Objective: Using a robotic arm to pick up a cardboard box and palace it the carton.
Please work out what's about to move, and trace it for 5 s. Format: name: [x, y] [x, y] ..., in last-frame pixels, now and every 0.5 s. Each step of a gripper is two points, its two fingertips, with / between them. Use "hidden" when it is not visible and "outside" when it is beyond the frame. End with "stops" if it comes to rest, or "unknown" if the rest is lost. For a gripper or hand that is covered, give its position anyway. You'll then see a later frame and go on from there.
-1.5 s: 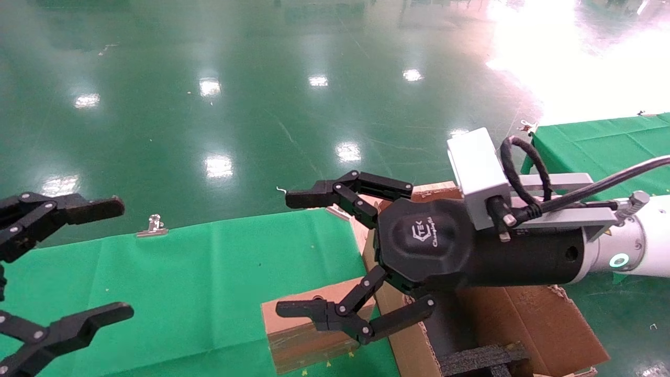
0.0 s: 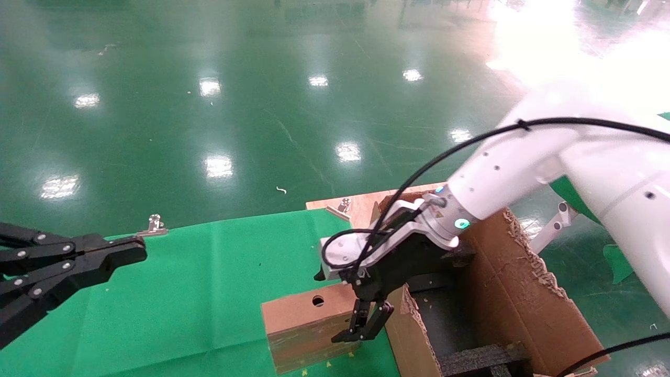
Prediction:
small brown cardboard box: [316, 326] [316, 326] [316, 326] [318, 329] [316, 302] [305, 221] [343, 162] [448, 174] [505, 218] [510, 220] [530, 227]
robot's left gripper: [62, 274]/[61, 266] [62, 273]/[61, 267] [61, 281]/[60, 260] [54, 304]/[50, 243] [38, 328]/[34, 230] [32, 336]/[28, 227] stops
robot's right gripper: [334, 334]/[320, 285] [341, 336]/[322, 291] [339, 334]/[321, 292] [335, 331]/[321, 300] [327, 319]/[321, 304] [312, 229]/[309, 217] [344, 147]/[342, 136] [471, 159]/[471, 149] [515, 206]/[515, 196] [519, 203]/[521, 194] [538, 213]/[545, 208]

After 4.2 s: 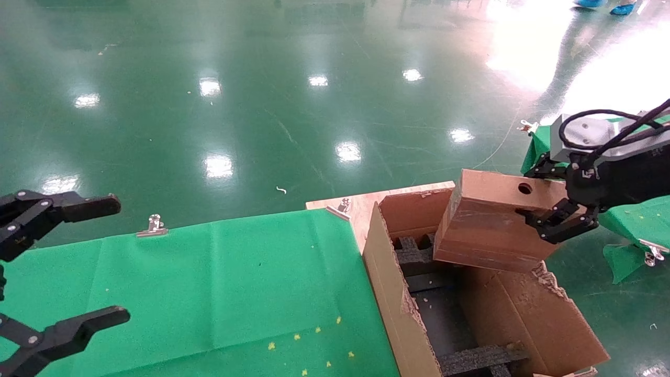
small brown cardboard box: [504, 221] [515, 219] [539, 232] [535, 235] [529, 244] [523, 253] [517, 263] [511, 274] [505, 286] [501, 292] [498, 296]
robot's right gripper: [516, 208]/[516, 198] [525, 205]/[529, 198] [542, 214]/[550, 210] [542, 213]/[551, 211] [541, 220]/[550, 218] [531, 233]/[539, 231] [523, 246]/[531, 245] [516, 263]/[524, 261] [507, 276]/[514, 274] [500, 288]/[508, 287] [495, 295]/[502, 294]

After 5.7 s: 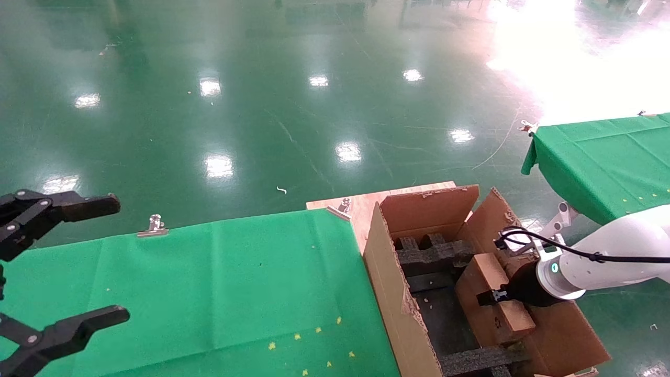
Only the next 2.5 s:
small brown cardboard box: [494, 302] [487, 304] [480, 306] [474, 308] stops
robot's right gripper: [492, 297]/[501, 295] [484, 273]/[504, 270] [429, 190]/[459, 190] [397, 168]/[431, 169] [354, 199]/[385, 191] [311, 230]/[338, 207]

